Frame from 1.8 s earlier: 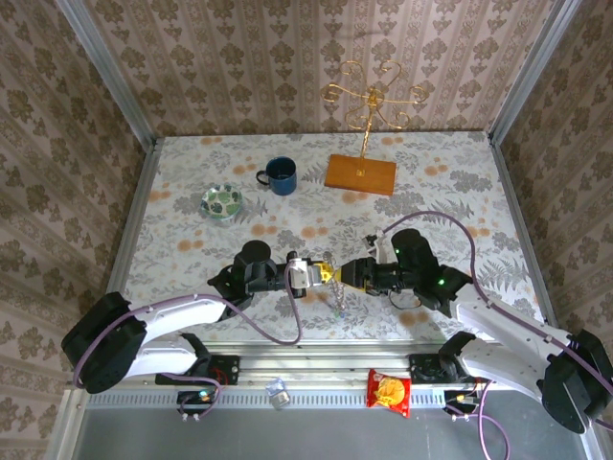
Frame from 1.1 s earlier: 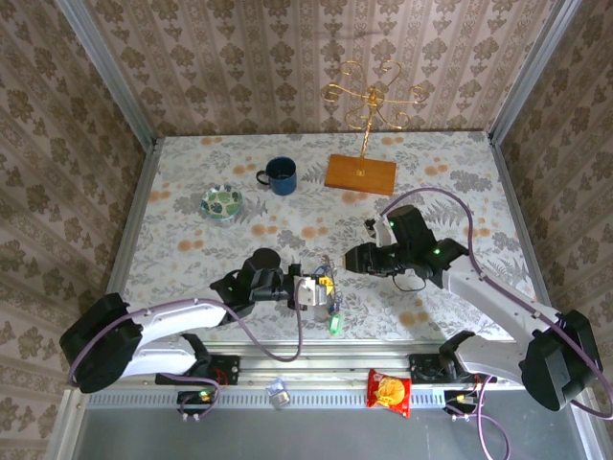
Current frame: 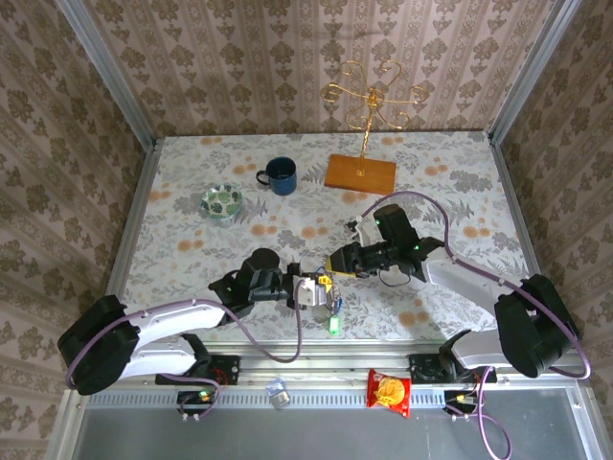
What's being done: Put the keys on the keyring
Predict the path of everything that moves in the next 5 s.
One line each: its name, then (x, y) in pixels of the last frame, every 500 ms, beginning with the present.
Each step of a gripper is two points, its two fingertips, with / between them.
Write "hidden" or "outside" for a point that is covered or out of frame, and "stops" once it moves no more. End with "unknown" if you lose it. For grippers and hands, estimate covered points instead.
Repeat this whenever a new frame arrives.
large metal keyring disc: (328, 287) (328, 287) (328, 287) (328, 287) (328, 287) (329, 287) (330, 286) (342, 288) (356, 294) (362, 296) (362, 296)
key with green tag: (334, 323) (334, 323) (334, 323) (334, 323) (334, 323) (334, 323) (334, 323) (336, 325) (343, 330) (348, 333) (348, 333)
key with blue-framed label tag: (321, 271) (321, 271) (321, 271) (321, 271) (322, 270) (323, 269) (323, 269) (327, 269) (343, 266) (354, 264) (354, 264)
robot's left gripper: (330, 283)/(330, 283) (331, 284)/(331, 284) (331, 284)/(331, 284) (331, 284)/(331, 284) (331, 284)/(331, 284) (330, 283)/(330, 284) (330, 283)/(330, 283) (330, 279)/(330, 288) (327, 279)/(328, 286) (318, 258)/(321, 266) (317, 256)/(321, 264)
robot's right gripper: (326, 268)/(333, 271) (328, 269)/(332, 271) (329, 271)/(333, 272) (331, 271)/(333, 272) (333, 270)/(333, 270) (337, 269)/(337, 269) (337, 270)/(337, 270) (336, 269)/(336, 269) (349, 265)/(351, 264) (387, 289)/(399, 294) (389, 289)/(396, 297)

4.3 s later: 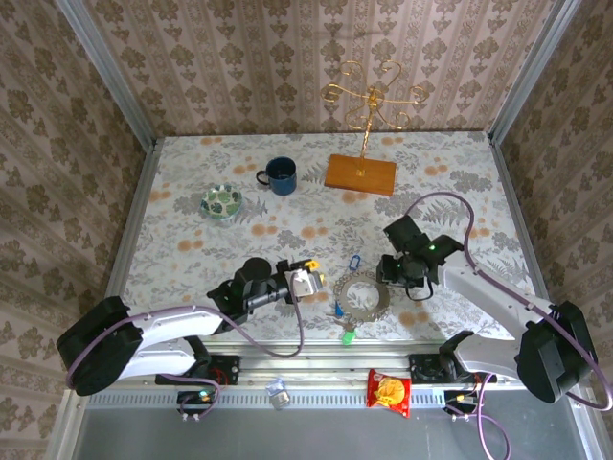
large metal keyring disc: (362, 296) (362, 296) (362, 296) (363, 296) (370, 288) (382, 261) (351, 267) (321, 273) (327, 283) (328, 286) (322, 290)
key with green tag: (348, 333) (348, 333) (348, 333) (348, 333) (361, 324) (394, 294) (354, 303) (314, 312) (336, 310) (338, 318) (321, 322)
key with solid blue tag: (339, 309) (339, 309) (339, 309) (339, 308) (351, 303) (385, 287) (348, 301) (312, 316) (331, 293) (338, 284) (325, 283)
key with blue-framed label tag: (354, 264) (354, 264) (354, 264) (354, 263) (356, 260) (358, 251) (323, 265) (288, 280) (288, 280) (286, 281) hidden
robot's left gripper: (320, 266)/(322, 274) (317, 256)/(321, 264) (317, 256)/(321, 264) (317, 256)/(321, 264) (316, 255)/(320, 262) (296, 227)/(302, 234) (285, 215)/(293, 223) (298, 233)/(303, 240) (308, 254)/(310, 261) (317, 267)/(319, 275) (318, 268)/(319, 276)
robot's right gripper: (382, 277)/(392, 279) (391, 291)/(400, 299) (389, 289)/(395, 296) (391, 289)/(393, 292) (394, 284)/(395, 284) (380, 240)/(381, 240) (352, 236)/(353, 236) (330, 253)/(330, 252) (323, 267)/(323, 266) (320, 269)/(321, 269) (318, 272)/(318, 271)

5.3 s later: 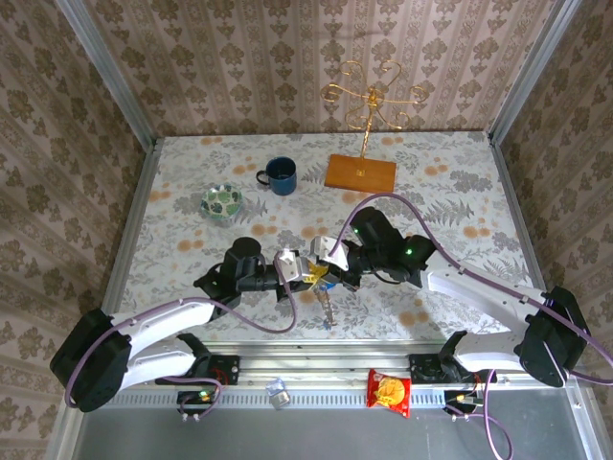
robot's right gripper: (317, 274)/(318, 273) (321, 280)/(322, 267) (332, 284)/(334, 268) (326, 279)/(327, 269) (324, 280)/(324, 279) (329, 279)/(329, 278) (324, 281)/(324, 280) (325, 288)/(324, 277) (334, 283)/(336, 270) stops

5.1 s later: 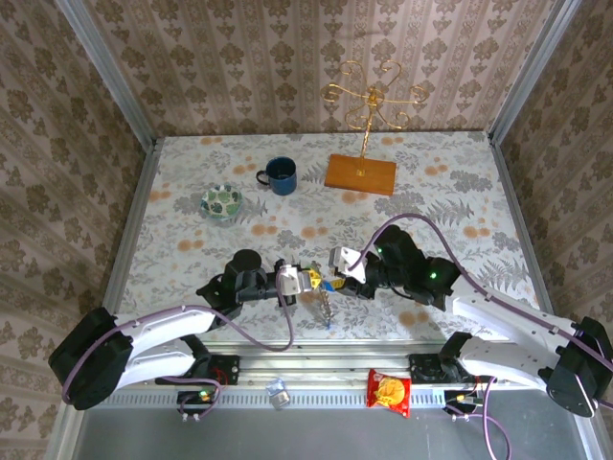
large metal keyring disc: (321, 291) (319, 255) (325, 244) (322, 260) (321, 264) (322, 264) (321, 265) (321, 266) (320, 266) (324, 270) (330, 270)
key with green tag: (328, 323) hidden (302, 267) (309, 295) (311, 296) (310, 289) (310, 289) (309, 294) (309, 300) (308, 306) (323, 301)
key with solid blue tag: (327, 286) (302, 270) (302, 269) (327, 249) (327, 259) (320, 278) (318, 287) (320, 288) (322, 290) (323, 298) (331, 297)
robot's left gripper: (320, 278)/(320, 279) (321, 236)/(321, 236) (323, 224)/(323, 224) (324, 248)/(325, 247) (327, 252)/(327, 252) (326, 258)/(326, 258) (326, 256)/(327, 256) (326, 256)/(327, 255) (321, 262)/(328, 249) (279, 222)/(292, 208) (296, 231)/(304, 245)
robot's right gripper: (331, 284)/(333, 274) (320, 294)/(322, 287) (319, 271)/(322, 265) (329, 270)/(331, 266) (329, 262)/(331, 258) (327, 261)/(329, 256) (324, 256)/(326, 254) (323, 253)/(324, 253) (323, 255)/(324, 254) (329, 257)/(329, 256) (335, 261)/(335, 261)

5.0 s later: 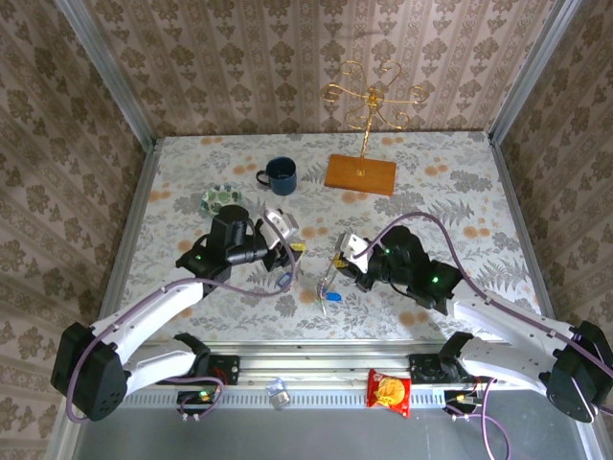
large metal keyring disc: (330, 270) (330, 273) (330, 275) (330, 275) (331, 273) (330, 273) (329, 275) (327, 273) (328, 261) (325, 270) (320, 262)
key with green tag: (323, 301) (320, 312) (325, 313) (329, 313) (328, 308) (326, 307) (326, 312) (334, 308) (329, 296) (334, 302) (336, 290)
robot's left gripper: (296, 231)/(305, 246) (322, 252)/(323, 266) (327, 263)/(327, 263) (328, 262)/(328, 262) (330, 261)/(330, 262) (330, 261)/(330, 264) (329, 263)/(329, 267) (327, 263)/(327, 263) (327, 244)/(327, 244) (326, 260)/(326, 260) (323, 257)/(323, 258)
robot's right gripper: (335, 262)/(335, 261) (334, 265)/(334, 264) (330, 264)/(330, 263) (338, 269)/(341, 259) (334, 265)/(335, 259) (333, 263)/(333, 263) (332, 267)/(332, 267) (336, 269)/(338, 259) (344, 263)/(349, 254) (348, 261)/(353, 252) (351, 257)/(356, 248)

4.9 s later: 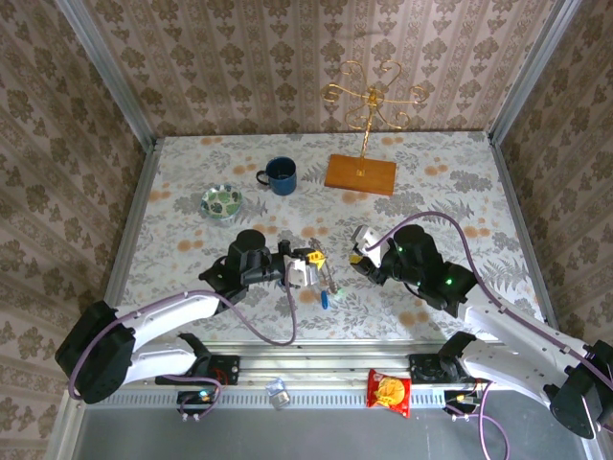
large metal keyring disc: (324, 265) (307, 250) (265, 244) (230, 251) (224, 257) (223, 257) (226, 257) (235, 259) (240, 257) stops
key with green tag: (338, 292) (326, 280) (286, 274) (249, 271) (248, 273) (248, 275) (249, 276) (252, 279) (262, 276) stops
key with solid blue tag: (324, 299) (320, 280) (282, 274) (249, 274) (247, 280) (246, 282) (246, 282) (249, 284) (253, 287) stops
key with blue-framed label tag: (286, 281) (286, 281) (286, 281) hidden hidden hidden hidden (314, 282) stops
robot's left gripper: (324, 257)/(324, 258) (317, 248)/(317, 249) (258, 227)/(258, 227) (214, 240)/(214, 240) (210, 246)/(211, 246) (210, 246)/(210, 246) (210, 246)/(210, 246) (223, 245)/(223, 245) (230, 245)/(230, 246) stops
robot's right gripper: (351, 257)/(356, 249) (353, 252)/(359, 244) (327, 267)/(333, 260) (288, 282)/(295, 279) (280, 284)/(286, 282) (278, 287)/(285, 285) (282, 287)/(283, 287) (324, 279)/(324, 279) (326, 284)/(326, 283) (322, 286)/(327, 284) (320, 287)/(327, 285)

